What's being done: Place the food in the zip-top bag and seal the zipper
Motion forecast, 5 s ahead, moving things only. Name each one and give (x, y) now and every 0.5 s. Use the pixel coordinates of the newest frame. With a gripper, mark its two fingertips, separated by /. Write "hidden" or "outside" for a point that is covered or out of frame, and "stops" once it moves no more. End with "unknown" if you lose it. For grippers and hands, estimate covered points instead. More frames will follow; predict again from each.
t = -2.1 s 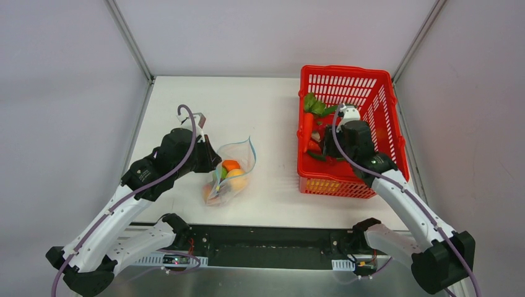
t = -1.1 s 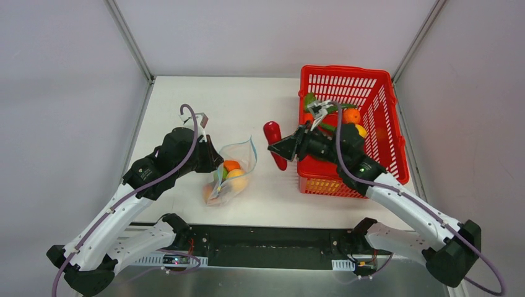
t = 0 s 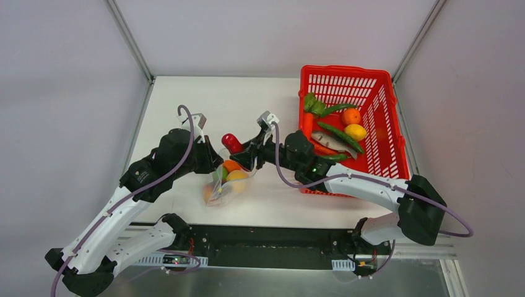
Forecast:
long dark red vegetable: (235, 150) (233, 171) stops
robot's right gripper: (231, 156)/(237, 149) (232, 172)/(238, 160) (237, 172)/(242, 161) (270, 143)/(286, 133) (324, 125)/(343, 131) (318, 151)/(335, 158) (319, 169)/(339, 176) (319, 182)/(342, 190) (318, 174)/(330, 180) (316, 163)/(334, 171) (319, 167)/(330, 173)

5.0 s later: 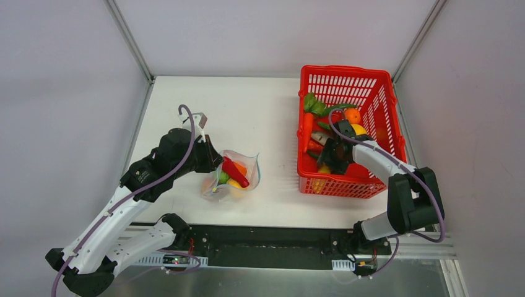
yellow corn cob: (322, 178) (321, 178) (320, 174) (319, 156) (318, 138) (282, 145) (252, 150) (242, 153) (239, 156) (236, 164) (233, 175)
robot's right gripper: (318, 167)/(330, 173) (317, 168)/(328, 173) (318, 163)/(327, 168) (329, 136)/(337, 141) (320, 122)/(327, 127) (279, 131)/(286, 133) (245, 138)/(254, 137) (234, 144)/(244, 141) (230, 149)/(240, 145) (225, 151)/(235, 146) (216, 161)/(232, 151)

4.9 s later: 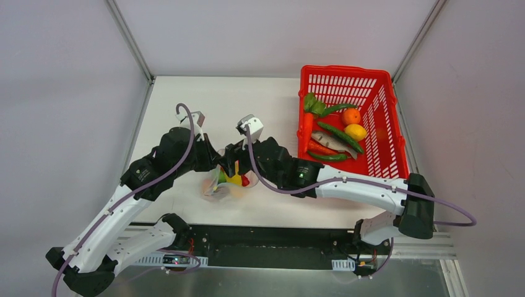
robot's right gripper: (217, 159)/(232, 150) (228, 153)/(245, 143) (327, 129)/(348, 136) (345, 162)/(368, 175) (354, 165)/(373, 182) (357, 174)/(375, 187) (353, 173)/(363, 178) (335, 163)/(353, 172) (346, 164)/(366, 177) (347, 179)/(367, 191) (346, 175)/(358, 182)

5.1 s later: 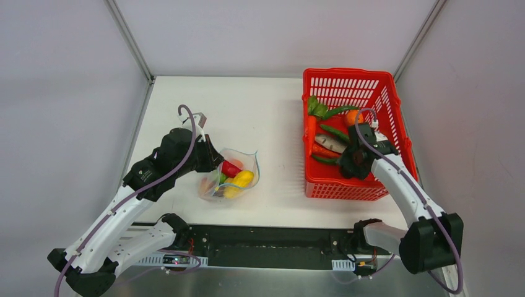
dark round fruit: (348, 169) (332, 144) (287, 153) (248, 161) (234, 171) (222, 184) (216, 189) stops
robot's right gripper: (342, 166)/(354, 175) (327, 140)/(337, 148) (287, 143)/(295, 147) (239, 164)/(251, 163) (228, 173)/(241, 170) (222, 173)/(237, 169) (257, 147)/(276, 142) (307, 129)/(330, 135) (346, 124)/(367, 139) (350, 125)/(370, 137) (353, 123)/(371, 131)

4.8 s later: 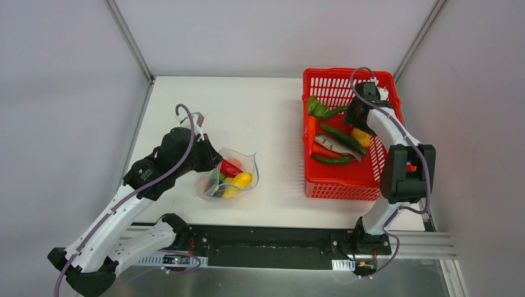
yellow lemon: (361, 137) (360, 136) (350, 134) (351, 133) (351, 133) (348, 132) (347, 136) (340, 133) (325, 126) (293, 137) (253, 161)
robot's right gripper: (352, 124)/(371, 132) (352, 128)/(368, 135) (341, 125)/(355, 131) (346, 123)/(363, 130) (346, 128)/(360, 134) (344, 125)/(359, 132) (340, 130)/(359, 139) (343, 127)/(358, 135) (341, 111)/(353, 121) (287, 132)/(296, 135) (244, 162)/(257, 159)

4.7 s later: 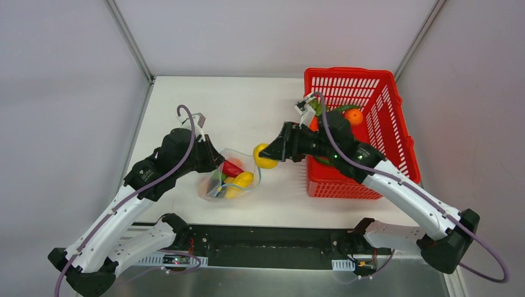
clear zip-top bag: (229, 176) (229, 176) (229, 176) (229, 176) (229, 176) (229, 176) (229, 176) (233, 173) (246, 165) (260, 174) (266, 191)
long dark red vegetable: (234, 171) (234, 171) (234, 169) (234, 168) (234, 167) (234, 167) (234, 167) (239, 167) (248, 159) (256, 166) (258, 184)
yellow corn cob: (239, 185) (239, 185) (239, 185) (239, 185) (239, 185) (239, 185) (239, 185) (242, 183) (254, 176) (268, 182) (274, 190)
dark round fruit: (217, 188) (217, 188) (215, 188) (214, 189) (214, 189) (214, 189) (215, 189) (221, 188) (234, 184) (253, 195) (271, 210)
yellow lemon: (266, 156) (241, 166) (229, 171) (224, 173) (223, 173) (223, 173) (224, 173) (228, 173) (239, 166) (251, 175) (260, 197)
robot's left gripper: (224, 158)/(224, 158) (224, 158)/(224, 158) (224, 158)/(224, 158) (223, 158)/(223, 158) (222, 158)/(222, 158) (222, 157)/(222, 157) (223, 158)/(223, 158) (222, 159)/(234, 160) (240, 166)/(251, 173) (199, 150)/(217, 164) (215, 153)/(233, 165)
robot's right gripper: (261, 153)/(272, 153) (234, 166)/(249, 161) (228, 166)/(247, 160) (233, 163)/(248, 157) (269, 154)/(287, 153) (281, 155)/(302, 156) (250, 174)/(260, 174) (254, 170)/(254, 170) (262, 155)/(262, 155) (262, 158)/(262, 158) (273, 181)/(273, 181)

